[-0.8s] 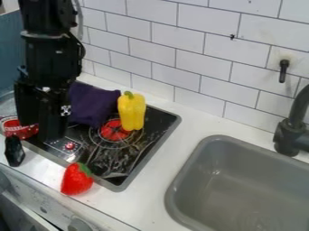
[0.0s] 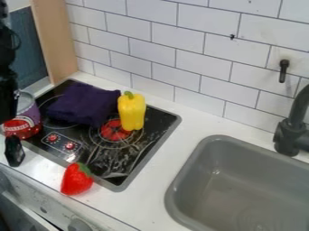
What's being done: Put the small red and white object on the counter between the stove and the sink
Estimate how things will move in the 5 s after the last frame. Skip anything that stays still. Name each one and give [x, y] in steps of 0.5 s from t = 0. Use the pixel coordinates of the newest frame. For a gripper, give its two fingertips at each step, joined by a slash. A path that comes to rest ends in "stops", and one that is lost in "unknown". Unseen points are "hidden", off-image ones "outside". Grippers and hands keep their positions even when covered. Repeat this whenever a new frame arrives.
small black bottle with red cap: [14, 150] [14, 150] [14, 150] [14, 150] [14, 150] [27, 143] [47, 130] [126, 146] [145, 155] [152, 165] [154, 172]
black robot gripper: [0, 109]/[2, 121] [0, 110]/[0, 121] [0, 119]/[3, 130] [0, 136]/[14, 146] [0, 142]/[19, 150] [13, 139]/[31, 146] [35, 130]/[47, 136] [113, 141]/[126, 149] [133, 149]/[147, 158] [142, 159]/[155, 167] [143, 167]/[157, 174]

